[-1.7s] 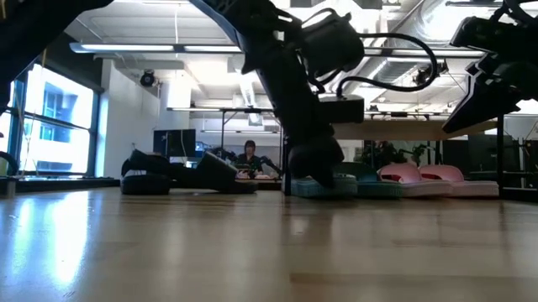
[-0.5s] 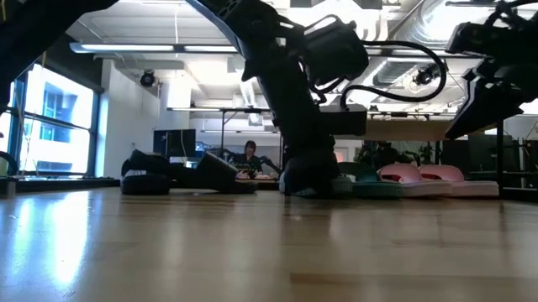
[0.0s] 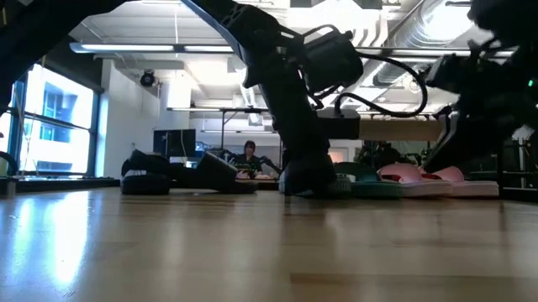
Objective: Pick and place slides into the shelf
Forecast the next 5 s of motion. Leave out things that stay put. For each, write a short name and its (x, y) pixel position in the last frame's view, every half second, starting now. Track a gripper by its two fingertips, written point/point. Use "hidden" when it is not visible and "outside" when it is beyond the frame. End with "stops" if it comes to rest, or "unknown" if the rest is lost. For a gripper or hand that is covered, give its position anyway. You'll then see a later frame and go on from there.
robot's left gripper: (325, 194)/(325, 194) (325, 191)/(325, 191) (331, 191)/(331, 192) (336, 140)/(336, 140) (321, 137)/(321, 137) (319, 138)/(319, 138) (313, 141)/(313, 141) (303, 79)/(303, 79) (226, 84)/(226, 84) (201, 139)/(201, 140) (204, 146)/(204, 146)
robot's right gripper: (426, 169)/(426, 169) (410, 178)/(410, 178) (395, 176)/(395, 176) (394, 188)/(394, 188) (381, 191)/(381, 191) (381, 192)/(381, 192) (378, 166)/(378, 166) (383, 127)/(383, 127) (384, 127)/(384, 127) (384, 129)/(384, 129) (387, 133)/(387, 133)

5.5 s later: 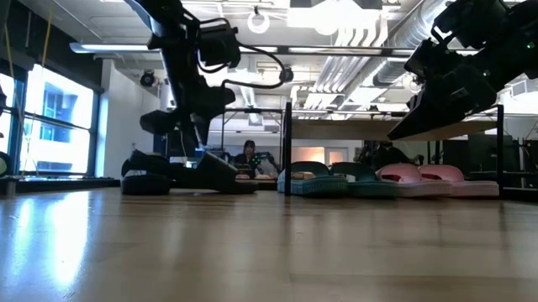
black slide sandal: (195, 173) (195, 173) (195, 173) (196, 164) (198, 146) (227, 115) (257, 84) (281, 59) (284, 58) (286, 58) (290, 60)
robot's left gripper: (204, 145)/(199, 148) (219, 146)/(203, 154) (222, 160)/(211, 166) (214, 158)/(214, 159) (218, 131)/(218, 131) (238, 64)/(238, 64) (268, 11)/(268, 11) (285, 34)/(285, 34) (292, 32)/(292, 32) (294, 33)/(294, 33) (298, 37)/(298, 37)
robot's right gripper: (389, 136)/(389, 136) (389, 136)/(389, 136) (390, 137)/(390, 137) (390, 137)/(390, 137) (389, 137)/(389, 137) (383, 130)/(383, 130) (358, 61)/(358, 61) (353, 41)/(357, 51) (341, 12)/(342, 32) (333, 27)/(338, 46) (333, 34)/(337, 52)

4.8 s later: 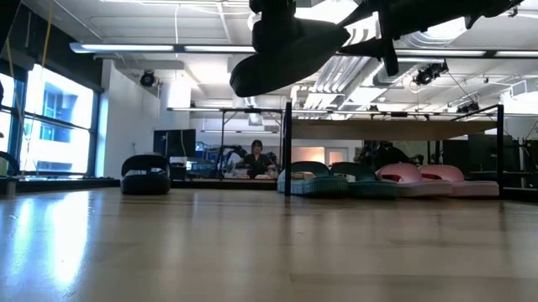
black slide sandal: (290, 57) (290, 65) (297, 77) (319, 75) (344, 65) (353, 78) (358, 98) (358, 104) (361, 107) stops
robot's left gripper: (296, 33)/(296, 33) (300, 44)/(300, 44) (302, 39)/(300, 52) (286, 6)/(282, 35) (288, 14)/(282, 39) (289, 33)/(280, 55) (288, 55)/(281, 72) stops
robot's right gripper: (333, 29)/(338, 49) (334, 45)/(335, 51) (335, 57)/(336, 60) (343, 55)/(344, 58) (354, 19)/(354, 20) (352, 60)/(353, 61) (346, 91)/(347, 92) (352, 108)/(352, 109) (352, 112)/(354, 115) (350, 120)/(354, 125) (351, 119)/(355, 122)

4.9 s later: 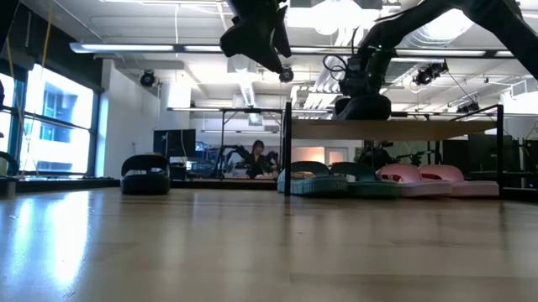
black slide sandal: (145, 175) (145, 175) (145, 175) (145, 175) (145, 175) (145, 175) (147, 175) (152, 174) (160, 167) (199, 107) (246, 55)
robot's left gripper: (289, 56)/(282, 73) (283, 63)/(275, 81) (228, 100)/(219, 121) (178, 145)/(165, 165) (157, 165)/(148, 187) (139, 172)/(129, 195) (145, 174)/(135, 197) (152, 187)/(151, 191) (156, 170)/(155, 174) (194, 104)/(193, 107) (240, 44)/(240, 47)
robot's right gripper: (353, 123)/(357, 126) (347, 87)/(351, 92) (345, 11)/(344, 21) (367, 11)/(363, 23) (388, 47)/(385, 56) (387, 43)/(384, 53) (387, 42)/(384, 53) (388, 41)/(384, 51) (386, 46)/(384, 55) (400, 39)/(399, 46) (417, 32)/(415, 41)

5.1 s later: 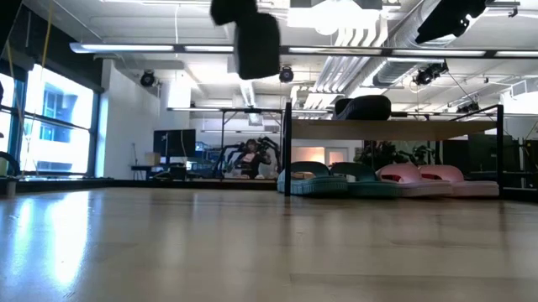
black slide sandal: (256, 45) (295, 39) (313, 72) (316, 90) (318, 101) (319, 102) (320, 103) (321, 105) stops
robot's left gripper: (251, 33)/(251, 36) (294, 21)/(295, 24) (316, 68)/(317, 71) (318, 88)/(319, 90) (320, 101)/(321, 103) (321, 105)/(323, 110) (327, 106)/(329, 115) (330, 104)/(331, 114) (329, 89)/(330, 102) (328, 12)/(328, 25) outside
robot's right gripper: (417, 33)/(415, 41) (419, 34)/(417, 43) (418, 34)/(417, 43) (419, 34)/(417, 43) (420, 35)/(418, 44) (423, 37)/(421, 46) (427, 36)/(424, 46) (428, 36)/(424, 46) (429, 36)/(425, 47) (427, 39)/(425, 49) (442, 41)/(439, 50)

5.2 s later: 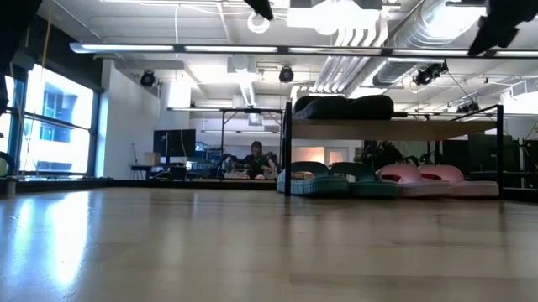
robot's left gripper: (272, 18)/(271, 19) (320, 54)/(320, 54) (342, 28)/(342, 28) outside outside outside outside (131, 1)/(131, 1) (142, 25)/(142, 25) (148, 55)/(148, 55) (149, 77)/(149, 77)
robot's right gripper: (468, 50)/(466, 54) (513, 57)/(513, 57) (424, 20)/(424, 20) outside outside outside outside outside (412, 54)/(412, 54) (409, 87)/(409, 87) (407, 95)/(407, 95)

